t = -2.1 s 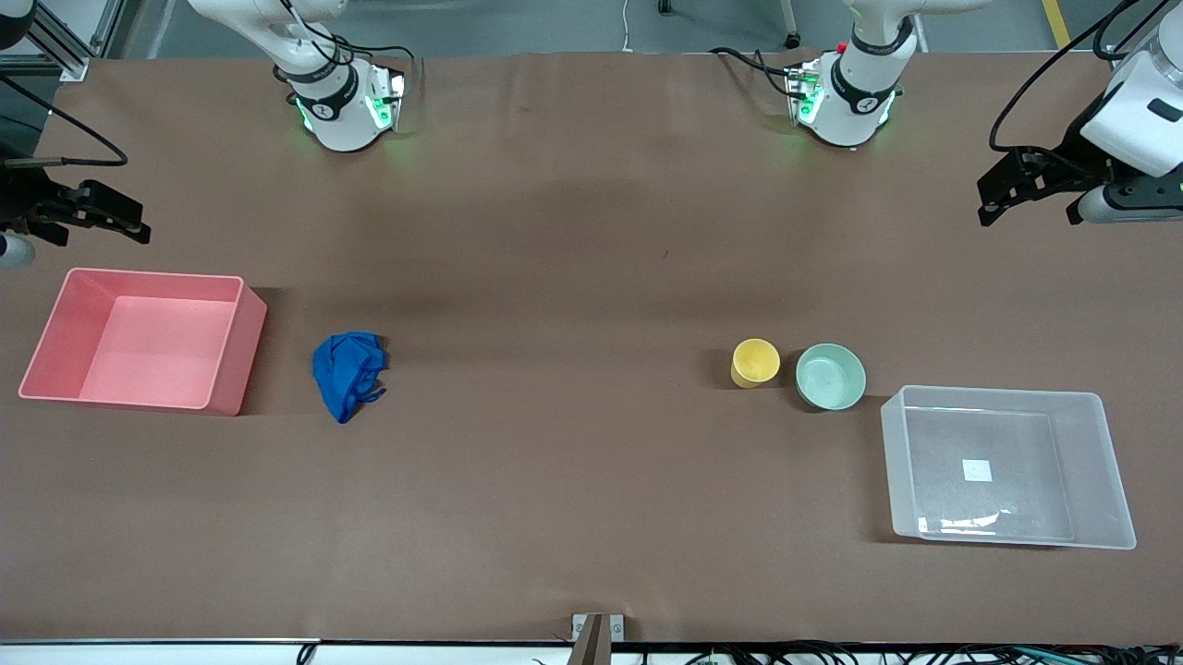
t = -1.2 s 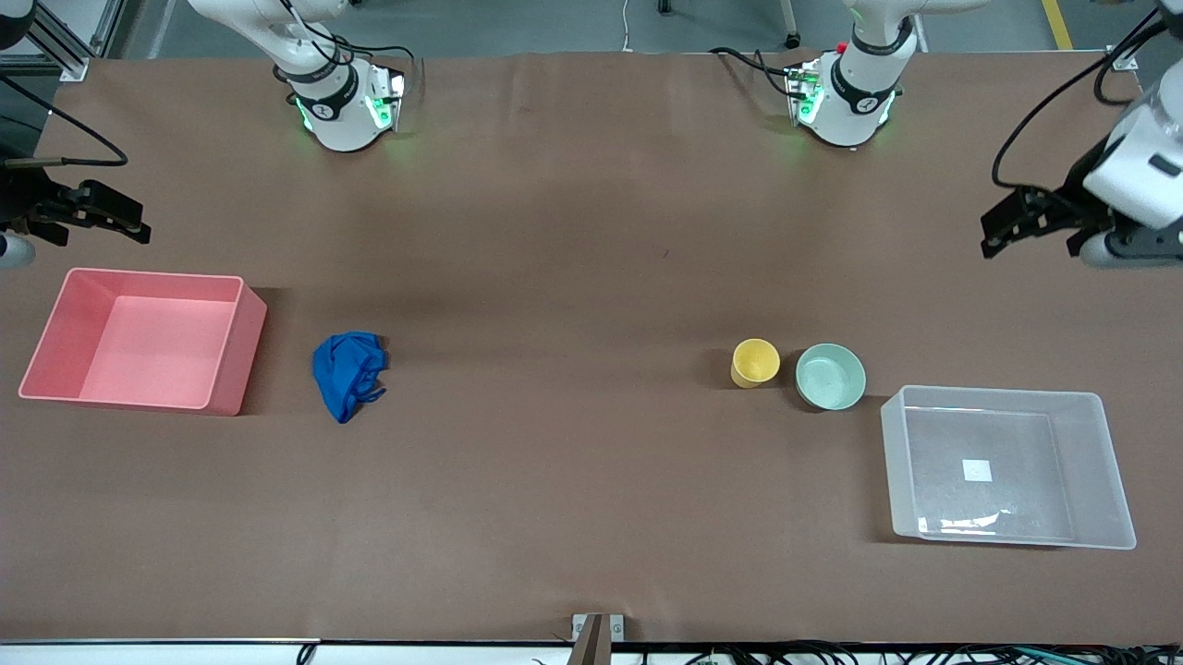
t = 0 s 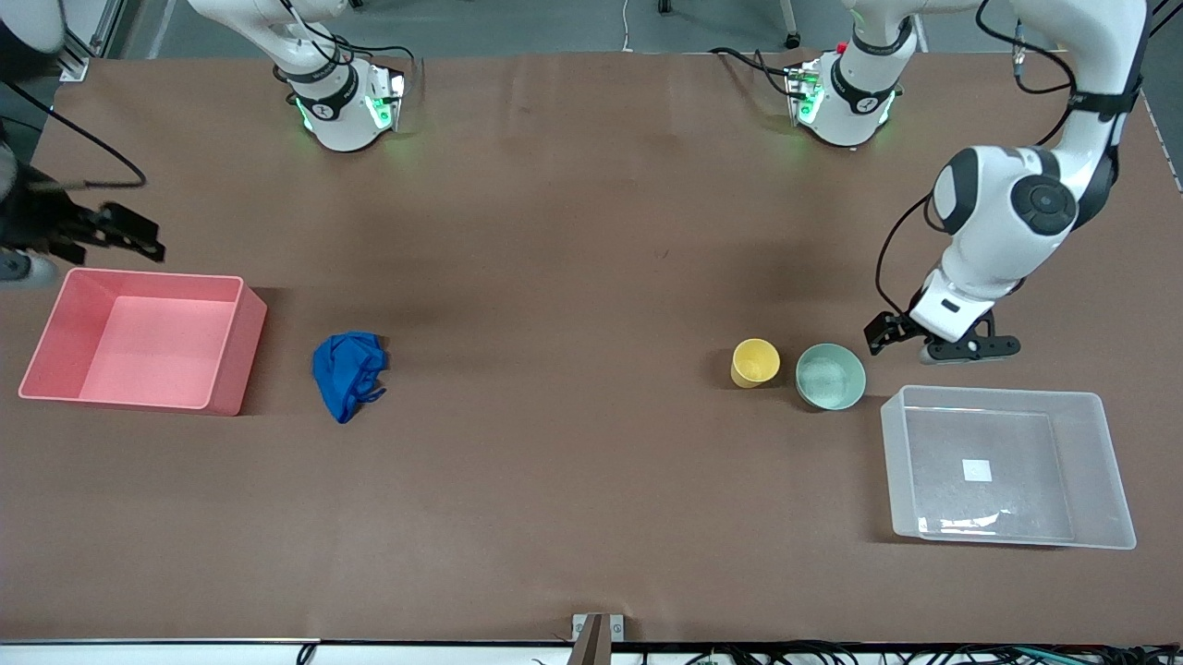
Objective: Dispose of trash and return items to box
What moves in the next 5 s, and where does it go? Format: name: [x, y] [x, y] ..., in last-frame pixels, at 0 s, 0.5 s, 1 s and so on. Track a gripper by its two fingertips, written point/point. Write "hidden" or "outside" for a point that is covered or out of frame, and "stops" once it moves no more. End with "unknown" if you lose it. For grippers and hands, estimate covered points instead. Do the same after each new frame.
crumpled blue cloth: [348, 375] [348, 375] [348, 375] [348, 375] [346, 375] [333, 371] [298, 355] [257, 342] [188, 343] [175, 360] [177, 366]
mint green bowl: [830, 377] [830, 377] [830, 377] [833, 380] [877, 391] [955, 416] [961, 440] [966, 461] stops
robot's left gripper: [875, 351]/[926, 348] [854, 364]/[893, 359] [832, 365]/[861, 360] [845, 370]/[848, 369] [901, 381]/[903, 381] [1005, 422]/[1007, 422] [1021, 465]/[1022, 465] [999, 466]/[1014, 467] [981, 460]/[1034, 460] [884, 426]/[933, 414] [786, 381]/[829, 365]
robot's right gripper: [86, 257]/[159, 254] [171, 316]/[232, 312] [247, 351]/[300, 345] [293, 372]/[341, 364] [308, 383]/[352, 375] [330, 380]/[341, 378] [316, 365]/[323, 364] [231, 344]/[238, 344] [152, 343]/[160, 343] [146, 349]/[161, 347] [74, 353]/[128, 347]

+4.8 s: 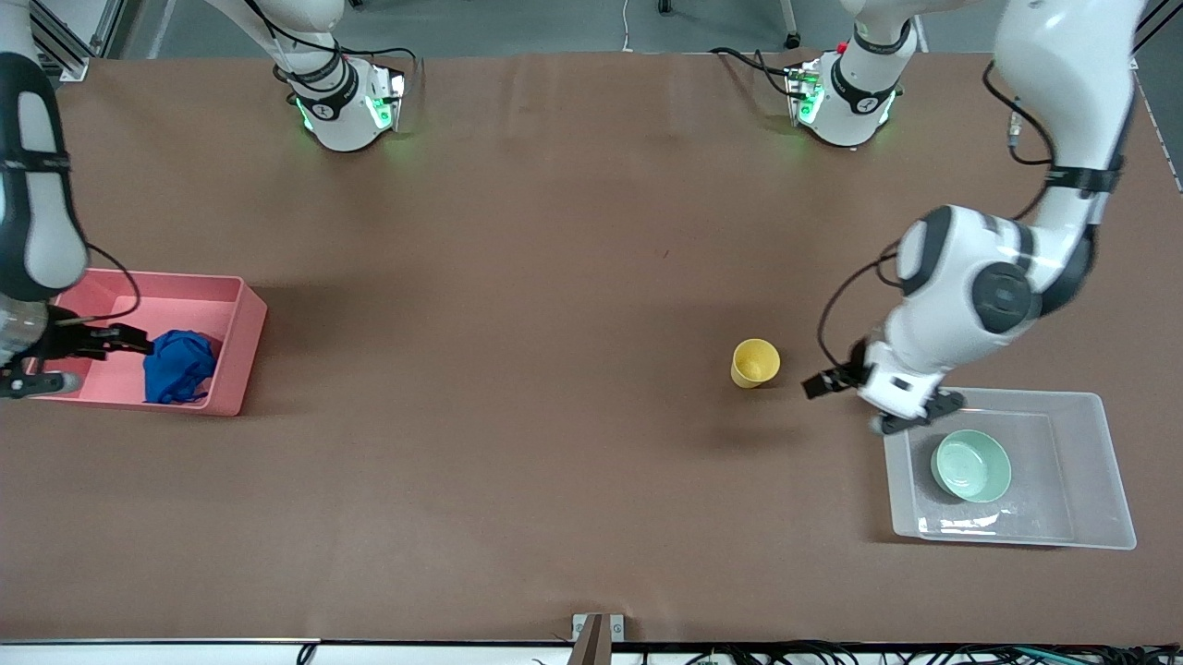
yellow cup: [754, 362] [754, 362] [764, 369] [792, 388] [928, 417] [990, 432] [986, 440] stops
robot's left gripper: [811, 393]/[858, 377] [754, 363]/[787, 350] [763, 354]/[774, 349] [803, 377]/[804, 376] [955, 411]/[956, 411] [1024, 430]/[1025, 430] [1010, 444]/[1011, 444] [1007, 447]/[1014, 448] [1028, 459]/[1076, 461] [1041, 419]/[1110, 424] [1044, 354]/[1125, 362]
robot's right gripper: [106, 354]/[149, 349] [44, 353]/[108, 348] [54, 303]/[123, 299] [55, 260]/[126, 255] [74, 250]/[145, 244] [51, 247]/[126, 242] [72, 242]/[147, 236] stops

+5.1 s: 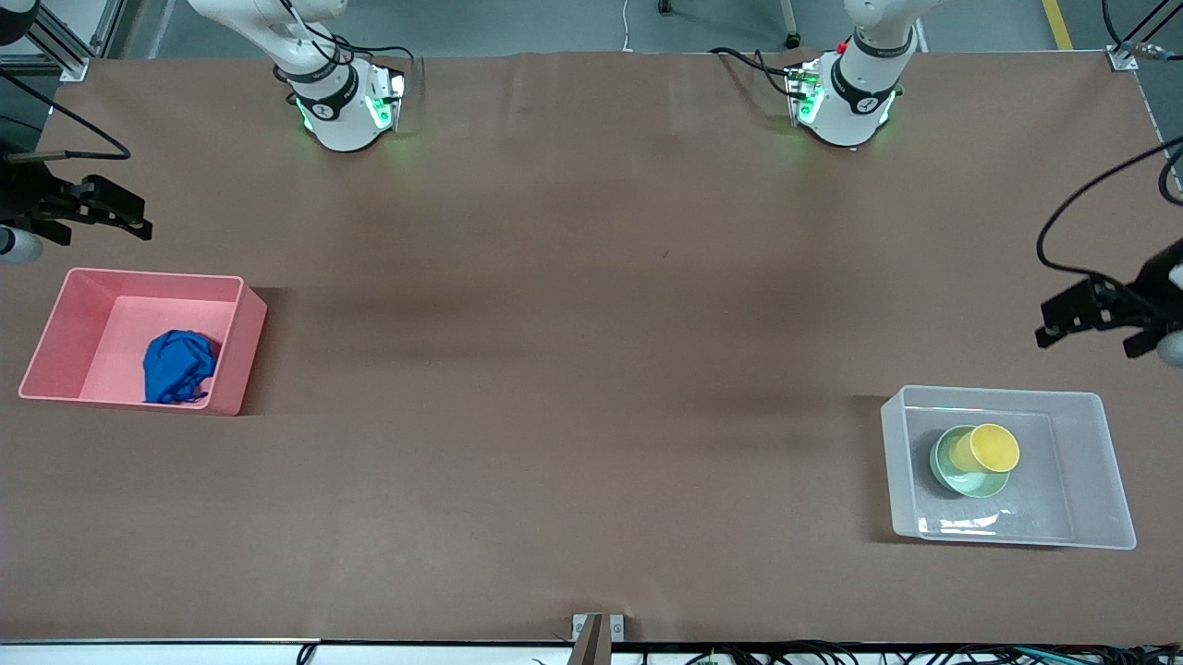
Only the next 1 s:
robot's left gripper: [1042, 344]/[1123, 353] [1022, 272]/[1107, 280] [1018, 231]/[1098, 234]

